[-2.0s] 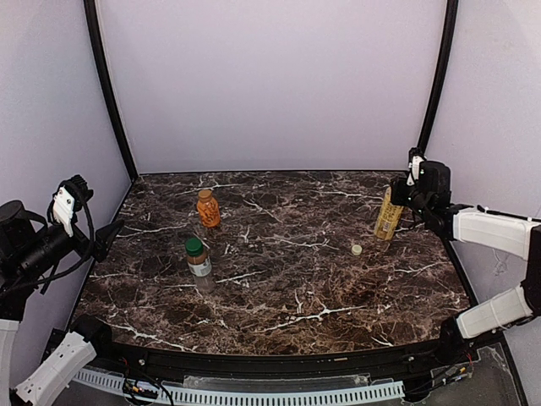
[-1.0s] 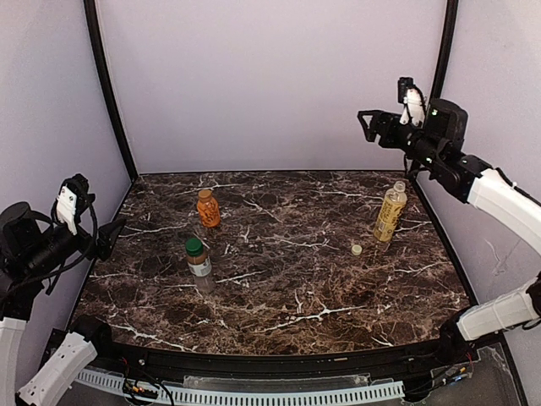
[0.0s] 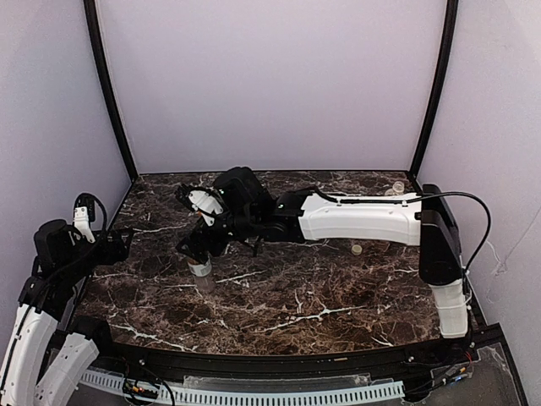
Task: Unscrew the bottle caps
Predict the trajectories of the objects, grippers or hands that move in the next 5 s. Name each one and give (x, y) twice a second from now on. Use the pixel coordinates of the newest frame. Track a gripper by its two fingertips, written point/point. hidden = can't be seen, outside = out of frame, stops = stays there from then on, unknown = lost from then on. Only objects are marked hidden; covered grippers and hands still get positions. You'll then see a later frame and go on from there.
glass coffee bottle with white label: (200, 268) (200, 268) (202, 261) (207, 220) (206, 202) (205, 187) (203, 184) (201, 181) (194, 181) (188, 181) (189, 183)
green bottle cap: (194, 246) hidden hidden (214, 188) (225, 172) (234, 159) (235, 157) (229, 154) (224, 164) (224, 175) (225, 179)
robot's left gripper: (107, 233)/(132, 231) (108, 231)/(133, 229) (109, 231)/(133, 228) (140, 199)/(158, 225) (189, 183)/(193, 221) (201, 177)/(206, 208) (205, 182)/(207, 207) (205, 184)/(207, 202) (191, 176)/(194, 198) (189, 172)/(191, 195) (192, 171)/(194, 194)
robot's right gripper: (179, 249)/(199, 225) (185, 253)/(200, 236) (187, 249)/(196, 240) (207, 177)/(219, 171) (213, 166)/(225, 163) (221, 153)/(231, 153) (221, 151)/(230, 151) (220, 150)/(232, 151) (226, 158)/(245, 160) (224, 161)/(241, 166) (221, 172)/(235, 176)

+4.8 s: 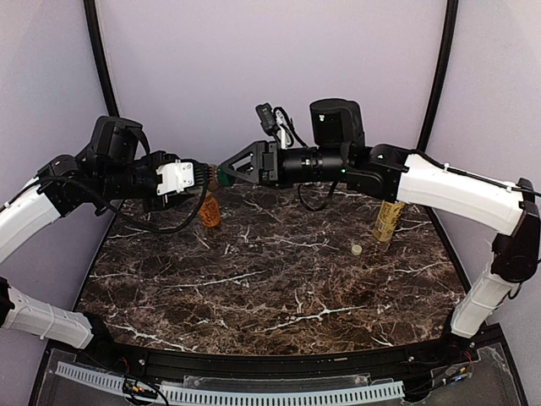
glass coffee bottle with white label: (189, 180) (188, 190) (187, 199) (186, 209) (188, 198) (190, 187) (191, 180) (187, 196) (184, 212) (186, 207) (189, 195)
green bottle cap: (225, 175) (224, 186) (224, 196) (223, 207) (224, 194) (225, 181) (225, 173) (222, 192) (220, 211) (222, 205) (226, 192)
robot's left gripper: (191, 171)/(193, 194) (192, 171)/(194, 194) (194, 190)/(192, 214) (194, 200)/(192, 224) (194, 178)/(196, 201) (190, 169)/(194, 192) (189, 168)/(193, 191) (190, 183)/(191, 206) (190, 207)/(187, 231) (193, 210)/(190, 234) (193, 188)/(194, 212)
robot's right gripper: (222, 169)/(237, 173) (222, 176)/(231, 179) (222, 207)/(228, 192) (223, 229)/(224, 188) (219, 191)/(246, 155) (220, 167)/(241, 171) (221, 169)/(230, 173) (220, 194)/(227, 185) (221, 224)/(222, 203) (216, 232)/(221, 175) (229, 167)/(256, 151)

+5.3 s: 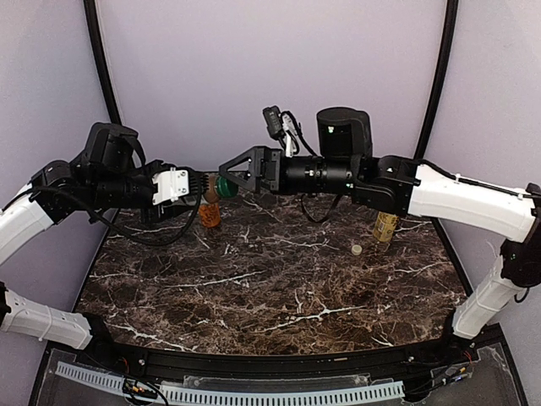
glass coffee bottle with white label: (189, 191) (190, 192) (191, 190) (190, 196) (185, 223) (188, 228) (188, 232) (179, 228) (160, 211) (137, 217) (134, 219)
green bottle cap: (226, 186) (226, 187) (226, 185) (225, 189) (222, 224) (224, 233) (246, 211) (270, 188) hidden hidden (358, 277)
robot's left gripper: (192, 184)/(194, 207) (191, 183)/(193, 206) (192, 181)/(194, 204) (191, 188)/(192, 212) (191, 213)/(187, 236) (193, 219)/(189, 242) (195, 220)/(191, 244) (186, 222)/(184, 245) (160, 203)/(166, 224) (136, 211)/(145, 230) (135, 213)/(145, 231)
robot's right gripper: (221, 170)/(246, 174) (218, 176)/(234, 182) (219, 182)/(230, 186) (219, 197)/(227, 192) (223, 235)/(223, 214) (227, 240)/(222, 222) (240, 232)/(236, 214) (273, 184)/(279, 164) (343, 249)/(354, 244) (353, 280)/(364, 276) (343, 278)/(373, 270)

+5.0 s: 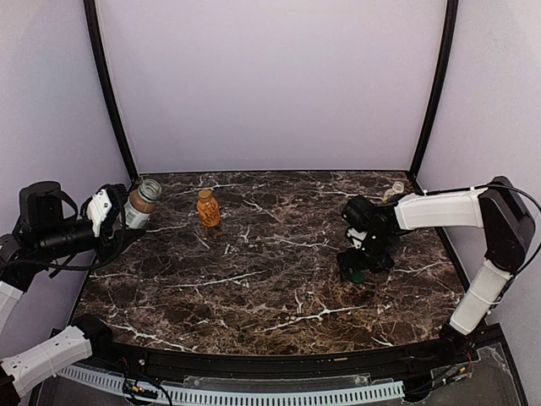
glass coffee bottle with white label: (134, 219) (136, 216) (134, 215) (134, 213) (151, 217) (307, 233) (392, 249) (401, 249) stops
robot's left gripper: (135, 213)/(145, 231) (144, 209)/(149, 230) (146, 208)/(148, 230) (146, 208)/(148, 230) (145, 198)/(150, 240) (144, 204)/(155, 245) (145, 201)/(156, 242) (146, 200)/(157, 242) (147, 199)/(158, 240) (145, 193)/(161, 229) (174, 180)/(193, 200)
robot's right gripper: (343, 278)/(373, 270) (223, 196)/(245, 166) (132, 196)/(148, 160) (127, 190)/(141, 166) (139, 189)/(148, 175) (294, 197)/(306, 188) (397, 226)/(410, 225) (403, 225)/(415, 226) (401, 221)/(420, 222) (399, 190)/(432, 195) (383, 161)/(416, 162)

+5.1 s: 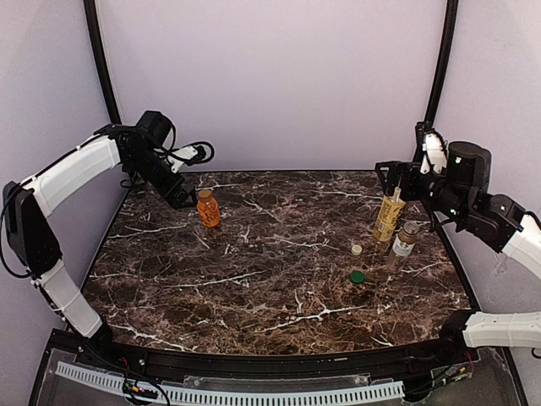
orange juice bottle: (208, 209) (208, 209) (208, 209) (207, 209) (207, 203) (208, 194) (191, 217) (193, 217) (196, 214) (199, 189) (197, 180)
robot's left gripper: (177, 185)/(195, 204) (196, 188)/(214, 202) (199, 183)/(215, 194) (198, 190)/(212, 198) (201, 195)/(210, 200) (206, 167)/(210, 182) (186, 193)/(184, 211) (189, 194)/(186, 212) (195, 176)/(193, 209) (193, 163)/(193, 200) (203, 172)/(200, 196)
robot's right gripper: (378, 166)/(410, 165) (368, 177)/(400, 176) (369, 178)/(400, 177) (370, 177)/(402, 177) (370, 177)/(401, 177) (285, 205)/(307, 174) (217, 227)/(228, 188) (197, 244)/(203, 214) (197, 236)/(202, 216) (196, 206)/(203, 188) (191, 201)/(197, 182)

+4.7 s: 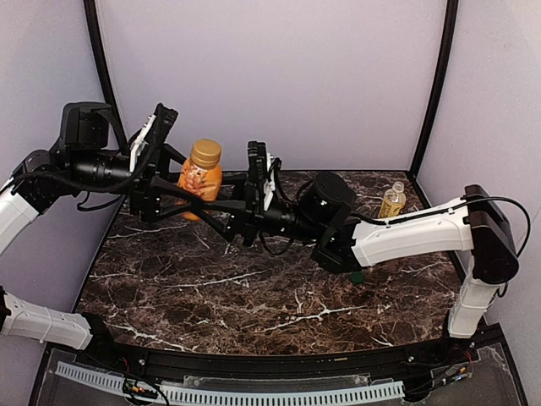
orange juice bottle: (199, 180) (197, 180) (195, 181) (192, 183) (187, 188) (186, 185) (188, 189) (192, 195) (191, 191) (194, 187) (197, 186)
robot's left gripper: (202, 173)/(200, 202) (204, 170)/(200, 198) (202, 168)/(198, 186) (200, 170)/(198, 191) (191, 171)/(197, 196) (192, 170)/(197, 194) (191, 167)/(199, 199) (193, 189)/(197, 222) (192, 186)/(196, 217) (188, 170)/(194, 201) (189, 172)/(195, 203)
robot's right gripper: (193, 205)/(199, 185) (191, 201)/(196, 183) (190, 205)/(195, 186) (189, 219)/(203, 182) (206, 155)/(235, 144) (195, 181)/(218, 173) (199, 181)/(209, 177) (207, 191)/(216, 183) (208, 186)/(227, 176) (214, 175)/(236, 174) (216, 177)/(226, 176)

